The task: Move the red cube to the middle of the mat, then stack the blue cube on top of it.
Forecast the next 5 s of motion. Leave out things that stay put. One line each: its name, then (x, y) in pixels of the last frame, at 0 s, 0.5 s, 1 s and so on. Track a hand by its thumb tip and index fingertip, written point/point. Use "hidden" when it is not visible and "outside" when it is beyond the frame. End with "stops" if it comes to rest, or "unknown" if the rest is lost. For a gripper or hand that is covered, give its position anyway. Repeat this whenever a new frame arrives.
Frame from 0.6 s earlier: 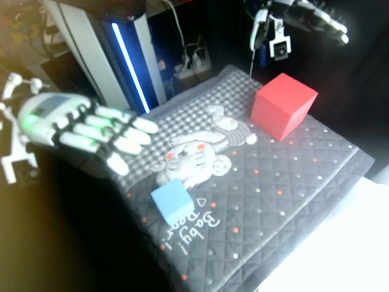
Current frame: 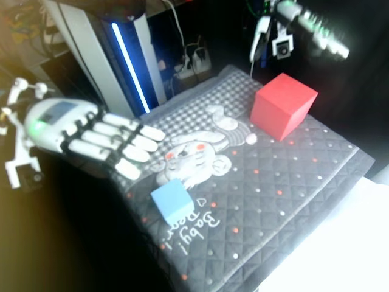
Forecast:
red cube: (283, 106) (280, 105) (277, 105) (260, 114) (239, 126) (230, 132) stops
light blue cube: (173, 202) (173, 202) (173, 202) (173, 202) (173, 202) (173, 202) (173, 202) (171, 199) (164, 185) (175, 151) (198, 115)
left white robot hand: (111, 137)/(163, 136) (114, 140)/(165, 140) (118, 142)/(166, 143) (119, 143)/(167, 145) (119, 144)/(167, 145) (122, 148)/(170, 150) (137, 169)/(185, 174) (155, 184)/(201, 192) (152, 175)/(194, 179) (164, 137)/(208, 135) (188, 100)/(238, 81)
right white robot hand: (252, 60)/(345, 56) (251, 77)/(321, 81) (250, 94)/(298, 107) (235, 102)/(277, 124) (216, 109)/(256, 139) (210, 99)/(262, 131) (242, 69)/(327, 95) (248, 60)/(333, 72) (251, 58)/(337, 65) (259, 56)/(343, 59) (263, 55)/(346, 56)

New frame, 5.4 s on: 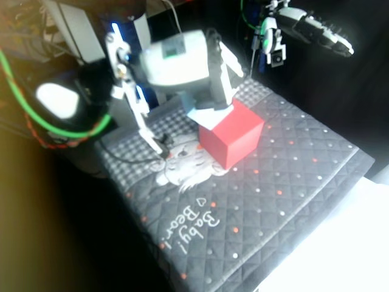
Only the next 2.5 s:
light blue cube: (207, 104) (214, 109) (225, 114) (228, 115) stops
left white robot hand: (196, 93)/(241, 77) (203, 97)/(251, 78) (212, 100)/(267, 84) (202, 104)/(263, 82) (169, 116)/(222, 102) (149, 123)/(198, 113)

